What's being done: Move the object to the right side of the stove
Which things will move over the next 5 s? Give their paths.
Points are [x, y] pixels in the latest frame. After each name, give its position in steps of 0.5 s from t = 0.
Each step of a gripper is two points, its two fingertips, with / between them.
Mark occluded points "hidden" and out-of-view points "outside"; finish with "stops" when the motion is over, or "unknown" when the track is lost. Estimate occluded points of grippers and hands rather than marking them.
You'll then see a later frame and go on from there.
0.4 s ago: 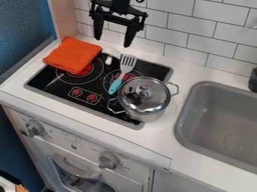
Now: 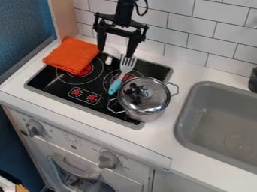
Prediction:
white toy mushroom: [111, 55] [111, 55] [111, 55] [111, 55] [111, 55] [114, 53] [116, 52] [114, 37] [138, 46] [161, 58] [169, 65]
black robot gripper: [100, 51]/[128, 57] [94, 51]/[120, 51] [87, 52]/[111, 46] [90, 53]/[112, 45] [99, 55]/[120, 47] [106, 59]/[124, 54] [107, 57]/[125, 53] [103, 42]/[123, 39] [127, 50]/[149, 51] [149, 61]/[173, 64] [158, 68]/[181, 71]

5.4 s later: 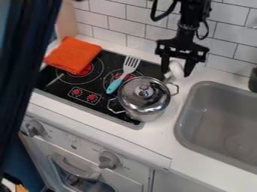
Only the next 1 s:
white toy mushroom: [175, 70] [174, 73] [173, 75]
black robot gripper: [164, 73]/[186, 77] [163, 70]/[187, 75] [162, 67]/[188, 73]

